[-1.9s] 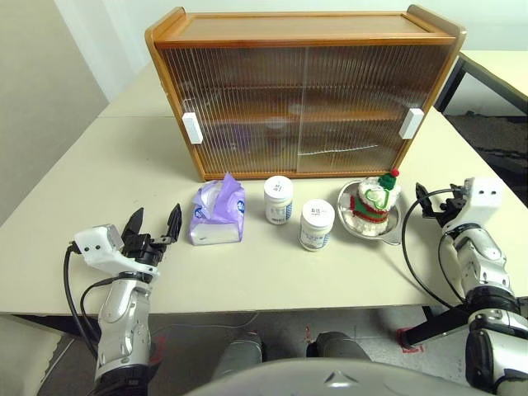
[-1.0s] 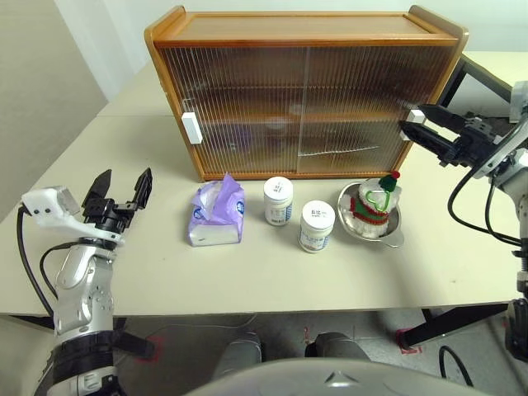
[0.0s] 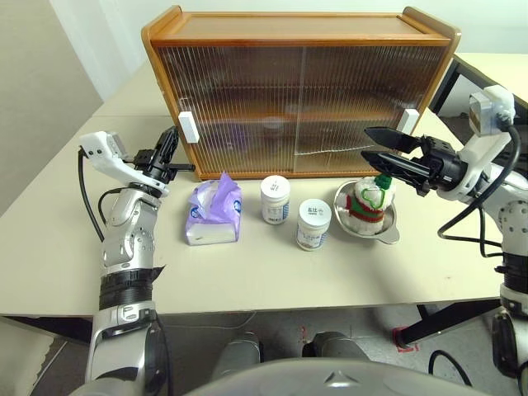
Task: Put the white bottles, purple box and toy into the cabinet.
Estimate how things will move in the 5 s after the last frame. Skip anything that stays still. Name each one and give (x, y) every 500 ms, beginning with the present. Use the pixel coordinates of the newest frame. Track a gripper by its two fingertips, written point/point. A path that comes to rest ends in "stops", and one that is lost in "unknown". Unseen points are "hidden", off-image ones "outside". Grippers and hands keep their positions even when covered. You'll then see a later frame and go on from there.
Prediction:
ribbed glass sliding door: (239, 113) (241, 113) (256, 113) (296, 112) (300, 112) (304, 113) (309, 113) (316, 113) (327, 112) (338, 111) (345, 112)
left gripper: (174, 126)/(177, 127) (180, 129)/(183, 130) (194, 122)/(196, 124) (232, 117)/(234, 119) (262, 118)/(265, 120) (248, 121)/(251, 123) (240, 124)/(242, 126) (248, 122)/(251, 124) (247, 119)/(250, 121) (247, 115)/(249, 118) (223, 137)/(232, 141)

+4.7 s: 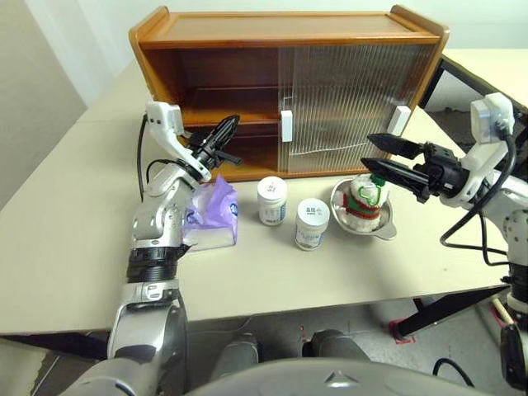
ribbed glass sliding door: (342, 112) (348, 112) stops
purple tissue pack: (210, 217) (213, 216) (216, 215) (217, 214) (219, 214) (220, 215) (218, 215) (218, 210) (217, 181) (216, 151) (218, 115)
left gripper: (237, 115)/(239, 116) (214, 152)/(227, 157) (192, 189)/(215, 198) (198, 204)/(220, 216) (204, 204)/(219, 209) (207, 207)/(216, 211) (194, 211)/(223, 221) (193, 214)/(217, 222) (195, 185)/(209, 190) (197, 157)/(201, 158) (201, 119)/(205, 120)
right gripper: (361, 159)/(367, 136) (355, 159)/(360, 136) (349, 158)/(352, 136) (347, 157)/(350, 135) (347, 156)/(351, 133) (347, 155)/(351, 132) (347, 155)/(352, 132) (348, 155)/(352, 132) (348, 152)/(352, 129) stops

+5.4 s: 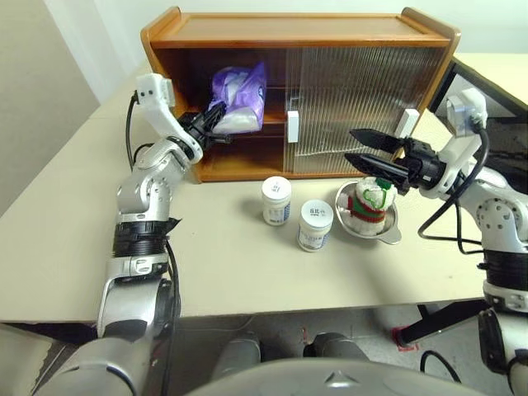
ribbed glass sliding door: (351, 113) (345, 112) (345, 112) (346, 112) (346, 112) (343, 112) (340, 111) (341, 111) (341, 111) (339, 111) (336, 110)
purple tissue pack: (238, 101) (249, 94) (252, 96) (253, 96) (251, 93) (247, 89) (244, 88) (244, 88) (243, 87) stops
left gripper: (222, 102)/(225, 104) (218, 92)/(234, 92) (211, 90)/(244, 92) (240, 104)/(259, 110) (259, 118)/(262, 120) (253, 111)/(260, 115) (247, 115)/(265, 124) (237, 166)/(259, 186) (241, 195)/(261, 218) (254, 192)/(274, 215) (259, 192)/(277, 210)

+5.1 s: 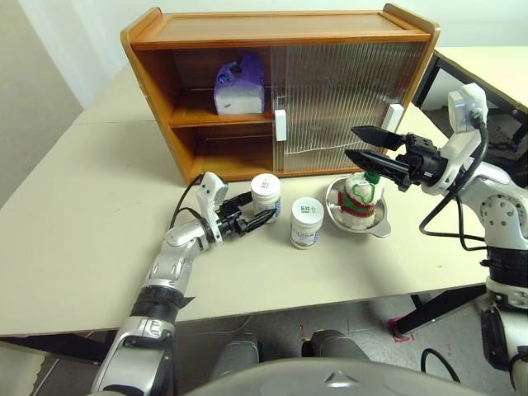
white bottle: (266, 198) (250, 174) (240, 154) (243, 148) (244, 147) (242, 147) (246, 146) (246, 146) (248, 146) (262, 145) (261, 145)
left gripper: (259, 192)/(276, 210) (242, 171)/(261, 182) (232, 154)/(252, 160) (230, 149)/(257, 154) (226, 149)/(257, 153) (213, 152)/(238, 156) (215, 148)/(227, 150) (224, 155)/(229, 156) (232, 148)/(235, 149) (247, 148)/(250, 150) (242, 160)/(250, 167)

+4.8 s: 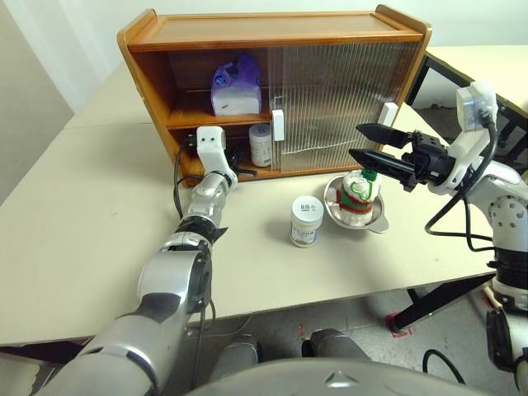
white bottle: (306, 221) (306, 221) (305, 221) (303, 218) (301, 215) (288, 200) (255, 172) (232, 156) (219, 148) stops
left gripper: (236, 146)/(239, 148) (251, 180)/(267, 197) (269, 204)/(280, 236) (277, 203)/(288, 233) (285, 203)/(296, 231) (280, 192)/(292, 215) (246, 169)/(264, 182) (222, 155)/(244, 162) (205, 149)/(232, 153) (204, 151)/(237, 156) (206, 151)/(238, 154)

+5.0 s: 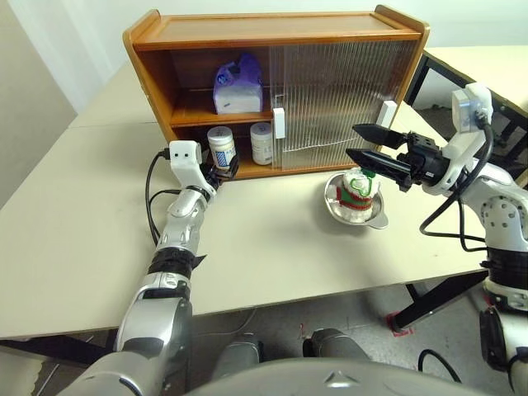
ribbed glass sliding door: (331, 107) (333, 107) (336, 107) (322, 108) (287, 110) (251, 111) (236, 112) stops
left gripper: (206, 151)/(238, 154) (275, 151)/(289, 155) (309, 136)/(314, 140) (290, 124)/(294, 126) (251, 128)/(255, 129) (212, 131)/(216, 132) (206, 129)/(211, 129) (254, 120)/(277, 138) (262, 122)/(287, 145) (256, 127)/(279, 151) (252, 131)/(272, 156)
right gripper: (346, 150)/(352, 126) (345, 151)/(352, 127) (345, 152)/(351, 129) (344, 152)/(351, 129) (343, 151)/(350, 128) (342, 150)/(348, 127) (341, 151)/(347, 128) (347, 145)/(356, 127) (369, 135)/(377, 123) (394, 126)/(400, 119) (412, 116)/(417, 114)

